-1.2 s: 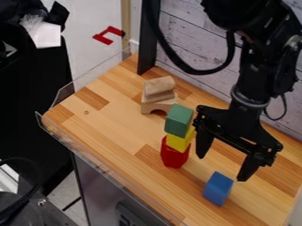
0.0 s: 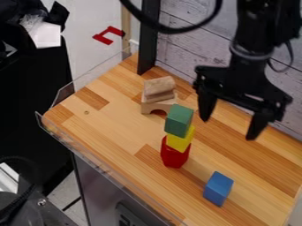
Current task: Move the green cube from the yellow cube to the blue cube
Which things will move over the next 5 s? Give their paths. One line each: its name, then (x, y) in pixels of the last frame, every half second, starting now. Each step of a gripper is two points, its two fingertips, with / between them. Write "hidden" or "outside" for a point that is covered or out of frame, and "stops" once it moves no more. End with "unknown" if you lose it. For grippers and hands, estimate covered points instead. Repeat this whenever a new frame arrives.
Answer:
green cube: (179, 121) (179, 121) (179, 121) (179, 121) (179, 121) (179, 121) (179, 121) (186, 123) (198, 127) (209, 133) (213, 147)
black robot gripper: (204, 120)/(250, 139) (185, 106)/(231, 121) (169, 105)/(214, 118) (163, 108)/(206, 120) (160, 110)/(203, 122) (160, 113)/(199, 125) (159, 117)/(194, 128) (167, 121)/(200, 133) (181, 126)/(212, 138) (193, 133)/(222, 145) (197, 147)/(226, 160)

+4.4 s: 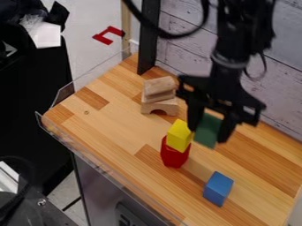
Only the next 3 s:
green cube: (208, 130) (212, 144) (216, 159) (220, 173) (219, 177) stops
black robot gripper: (192, 130)/(221, 142) (196, 144)/(225, 157) (200, 159)/(229, 172) (204, 173)/(232, 187) (203, 177)/(231, 192) (203, 177)/(231, 192) (200, 176)/(233, 194)

